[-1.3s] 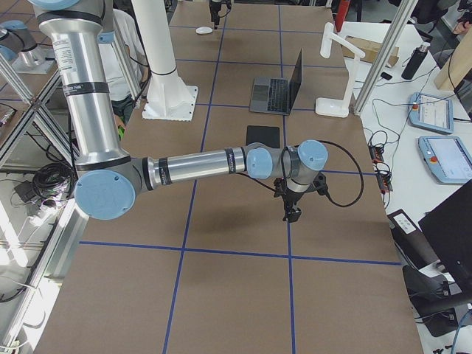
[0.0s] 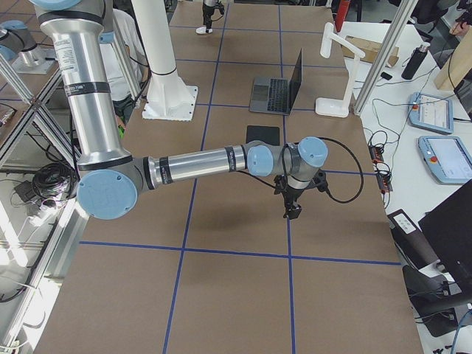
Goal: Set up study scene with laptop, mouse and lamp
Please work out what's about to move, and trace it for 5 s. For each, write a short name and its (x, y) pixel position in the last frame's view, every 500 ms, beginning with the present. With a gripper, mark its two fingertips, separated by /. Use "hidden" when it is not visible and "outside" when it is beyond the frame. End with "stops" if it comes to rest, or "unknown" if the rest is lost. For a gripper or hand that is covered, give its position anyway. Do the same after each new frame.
white computer mouse: (204, 30) (204, 30) (204, 30) (204, 31) (202, 35) (209, 45) (219, 57) (229, 69) (240, 88) (251, 106) (260, 121)
robot's left gripper: (204, 23)/(206, 30) (203, 24)/(204, 30) (202, 25)/(204, 31) (202, 27)/(203, 31) (200, 31)/(202, 34) (203, 40)/(204, 43) (214, 51)/(214, 54) (227, 63)/(227, 67) (238, 80)/(238, 85) (249, 99)/(249, 105) (259, 113)/(259, 121)

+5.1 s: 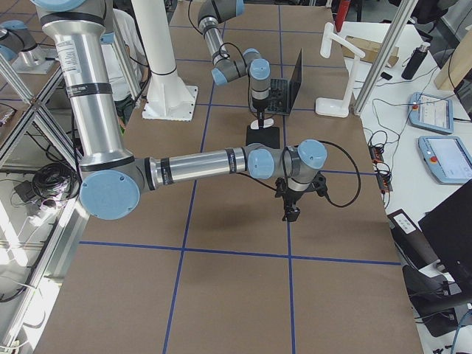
robot's left gripper: (260, 115)/(260, 123) (259, 120)/(259, 128) (257, 122)/(258, 130) (256, 123)/(257, 131) (256, 122)/(257, 131) (256, 114)/(258, 126) (254, 85)/(254, 95) (255, 47)/(252, 55) (262, 13)/(257, 20) outside/(259, 4) outside/(260, 1)

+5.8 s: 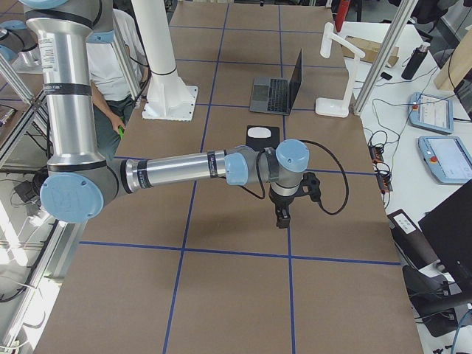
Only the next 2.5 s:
robot's right gripper: (274, 201)/(280, 225) (276, 197)/(279, 221) (277, 190)/(281, 213) (278, 187)/(282, 210) (279, 183)/(284, 206) (278, 181)/(283, 204)

